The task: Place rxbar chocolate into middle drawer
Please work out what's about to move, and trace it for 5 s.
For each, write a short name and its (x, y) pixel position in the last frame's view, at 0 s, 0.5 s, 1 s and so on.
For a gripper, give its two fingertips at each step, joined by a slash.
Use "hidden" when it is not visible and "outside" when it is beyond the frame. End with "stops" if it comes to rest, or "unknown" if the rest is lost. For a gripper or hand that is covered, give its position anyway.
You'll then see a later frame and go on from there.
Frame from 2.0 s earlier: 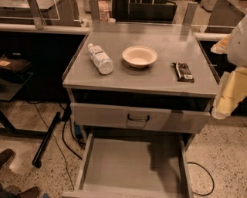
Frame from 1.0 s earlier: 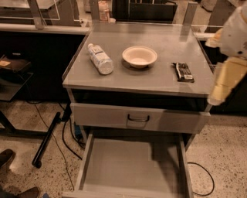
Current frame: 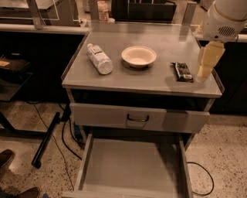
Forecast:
robot gripper with yellow fingers: (201, 80)/(194, 33) (200, 80)/(194, 34) (200, 80)/(197, 39) (198, 81)/(195, 39) (194, 80)/(193, 39) (192, 80)/(189, 40) (190, 80)/(186, 43) (191, 82)/(187, 45) (193, 84)/(189, 48) (193, 84)/(188, 55) (193, 83)/(188, 63)

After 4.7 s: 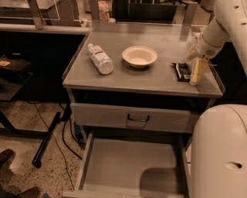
black RXBAR chocolate bar: (183, 72) (182, 74) (182, 75) (181, 74) (175, 68) (170, 63) stops
robot gripper with yellow fingers: (193, 84)/(187, 58) (193, 83)/(188, 65) (193, 83)/(188, 68) (192, 81)/(188, 68) (190, 70)/(187, 62) (188, 60)/(187, 56) (188, 60)/(186, 56) (189, 63)/(187, 53) (190, 72)/(189, 41) (191, 74)/(192, 34) (183, 72)/(187, 35)

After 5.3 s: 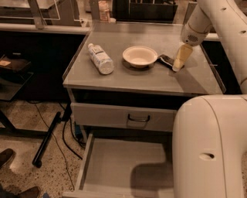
black RXBAR chocolate bar: (170, 63) (170, 63) (170, 63) (170, 63) (170, 63) (168, 69) (168, 68) (169, 67) (178, 59) (186, 52) (187, 54)
robot gripper with yellow fingers: (175, 70)/(183, 36) (169, 73)/(179, 40) (164, 75)/(176, 44) (164, 74)/(173, 51) (164, 73)/(170, 59) (164, 71)/(168, 64) (164, 71)/(168, 64) (165, 69)/(169, 62) (175, 62)/(177, 54) (185, 56)/(185, 47) (186, 58)/(186, 48)

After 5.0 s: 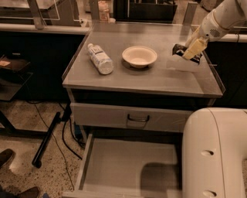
black RXBAR chocolate bar: (187, 54) (188, 54) (188, 52) (182, 55) (173, 60) (170, 63) (164, 67) (154, 79) (152, 84) (147, 94) (140, 111)
robot gripper with yellow fingers: (186, 58)/(186, 48) (187, 57)/(187, 48) (188, 56)/(187, 46) (181, 58)/(181, 48) (173, 63)/(173, 53) (170, 66)/(170, 56) (164, 70)/(162, 60) (155, 83)/(152, 73) (153, 87)/(150, 77) (149, 98)/(146, 88) (142, 115)/(139, 104)

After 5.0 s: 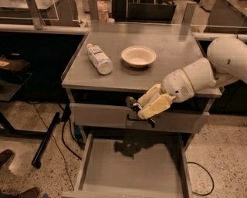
black RXBAR chocolate bar: (140, 111) (138, 120) (135, 129) (132, 142) (129, 153) (126, 163) (124, 174) (125, 181) (128, 180) (131, 178) (136, 175)
robot gripper with yellow fingers: (142, 115)/(139, 104) (139, 124)/(136, 112) (136, 133)/(135, 121) (132, 146)/(132, 134) (129, 157)/(129, 144) (126, 167)/(127, 154) (123, 178)/(126, 166) (124, 184)/(128, 173) (127, 183)/(131, 173) (130, 180)/(133, 172) (134, 176)/(138, 169)

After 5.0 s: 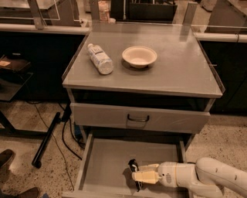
black RXBAR chocolate bar: (136, 175) (138, 173) (136, 171) (133, 169) (130, 168) (129, 168) (128, 169) (128, 169) (129, 169) (129, 169) (130, 171)
robot gripper with yellow fingers: (134, 176)/(138, 169) (136, 174)/(140, 168) (134, 172)/(138, 167) (130, 169)/(135, 165) (128, 168)/(133, 164) (126, 168)/(131, 165) (125, 168)/(130, 165) (126, 168)/(131, 165) stops

